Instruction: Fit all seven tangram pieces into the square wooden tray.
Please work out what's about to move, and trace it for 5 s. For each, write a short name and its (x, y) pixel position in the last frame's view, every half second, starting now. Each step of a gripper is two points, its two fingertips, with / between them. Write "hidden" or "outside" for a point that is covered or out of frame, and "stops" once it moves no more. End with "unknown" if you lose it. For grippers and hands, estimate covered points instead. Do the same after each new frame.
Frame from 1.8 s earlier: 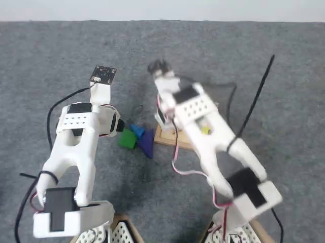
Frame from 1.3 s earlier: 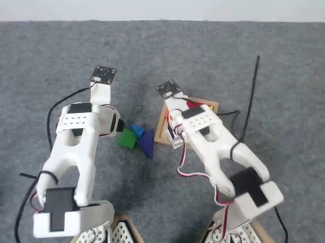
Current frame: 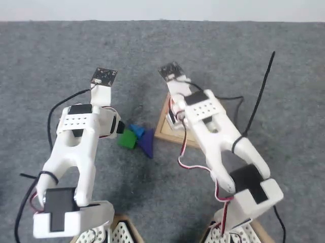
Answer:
square wooden tray: (188, 119) (188, 119) (188, 119) (188, 121) (188, 126) (189, 133) stops
large red triangle: (190, 105) (190, 105) (190, 106) (190, 107) (189, 112) (188, 119) stops
large yellow triangle: hidden hidden hidden (204, 122) (204, 126) (204, 132) stops
orange parallelogram: (172, 110) (172, 111) (172, 111) (172, 113) (171, 120) (171, 129) stops
green square: (127, 139) (127, 139) (127, 139) (127, 139) (127, 139) (128, 139) (128, 139) (128, 140) (125, 140) (120, 141) (118, 141)
small light blue triangle: (137, 131) (137, 131) (137, 131) (137, 131) (137, 131) (137, 131) hidden hidden hidden (130, 127) (131, 127)
left gripper: (106, 129)/(122, 130) (106, 129)/(122, 130) (106, 129)/(122, 130) (106, 129)/(122, 130) (106, 129)/(122, 130) (108, 129)/(124, 131) (115, 130)/(132, 133) (123, 131)/(139, 136) (123, 132)/(139, 138) (113, 134)/(129, 142) (112, 138)/(128, 148)
right gripper: (178, 123)/(184, 120) (179, 127)/(185, 124) (180, 131)/(186, 129) (181, 136)/(188, 133) (184, 142)/(190, 139) (191, 149)/(197, 146) (212, 152)/(219, 150) (233, 154)/(240, 154) (246, 156)/(253, 157) stops

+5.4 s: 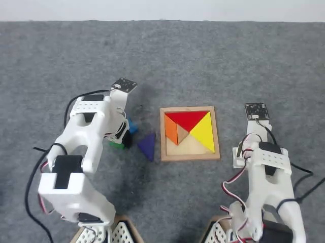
green square: (117, 140) hidden hidden hidden hidden (188, 142) stops
left gripper: (113, 137)/(127, 147) (142, 136)/(156, 147) (171, 136)/(185, 146) (178, 134)/(191, 144) (179, 132)/(193, 142) (180, 131)/(194, 140) (154, 125)/(169, 131) (127, 129)/(142, 134) (130, 136)/(145, 142) (134, 135)/(149, 141) (137, 137)/(152, 142)
right gripper: (246, 156)/(253, 157) (250, 157)/(257, 158) (254, 157)/(261, 158) stops

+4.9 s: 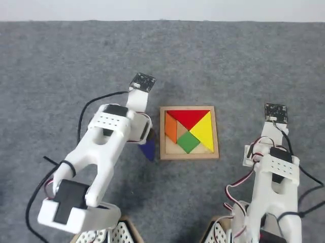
dark purple triangle: (148, 147) (147, 150) (144, 151) (141, 151) (140, 151) (139, 146) (155, 141) (174, 138) (182, 137) stops
left gripper: (137, 135)/(152, 140) (139, 147)/(153, 152) (137, 147)/(152, 154) (134, 149)/(149, 155) (134, 149)/(148, 155) (132, 145)/(146, 150) (149, 139)/(164, 143) (169, 135)/(184, 139) (177, 130)/(197, 132) (179, 128)/(202, 129) (179, 128)/(198, 130)

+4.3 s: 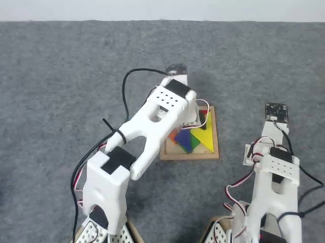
dark purple triangle: (184, 138) (183, 139) (182, 140) (182, 140) (177, 143) (173, 146) stops
left gripper: (179, 129)/(203, 128) (179, 128)/(200, 130) (179, 127)/(196, 131) (178, 127)/(192, 133) (175, 130)/(186, 137) (172, 134)/(179, 140) (161, 134)/(170, 139) (135, 124)/(146, 129) (131, 126)/(143, 132) (127, 129)/(140, 136) (125, 130)/(139, 137)

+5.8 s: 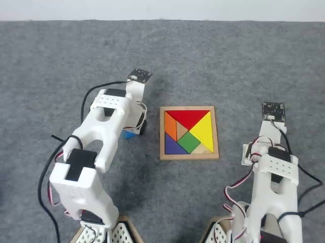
small light blue triangle: (128, 133) (104, 139) (105, 139) (105, 139) (106, 139) (112, 139) (113, 139) (114, 139) (113, 138) (115, 133) (120, 132)
left gripper: (128, 130)/(141, 134) (116, 132)/(126, 137) (93, 133)/(107, 143) (87, 133)/(105, 134) (92, 141)/(110, 141) (103, 141)/(121, 142) (104, 143)/(121, 144) (107, 138)/(120, 141) (108, 136)/(120, 141) (112, 129)/(121, 134) (113, 127)/(121, 132)

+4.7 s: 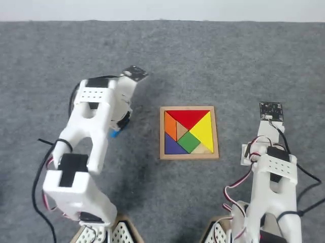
small light blue triangle: (117, 130) (122, 134) (122, 134) (121, 134) (120, 134) (132, 134) hidden hidden hidden hidden hidden
left gripper: (114, 125)/(123, 130) (112, 128)/(120, 134) (112, 127)/(120, 132) (115, 129)/(126, 137) (117, 131)/(129, 139) (128, 131)/(138, 137) (189, 148)/(194, 156) (197, 150)/(199, 160) (200, 147)/(202, 157) (200, 145)/(202, 155) (198, 139)/(200, 149)
right gripper: (253, 154)/(260, 155) (253, 154)/(260, 155) (253, 154)/(260, 155) (253, 154)/(260, 155) (253, 154)/(260, 155) (259, 156)/(266, 157) (298, 177)/(303, 181) (306, 184)/(311, 189) stops

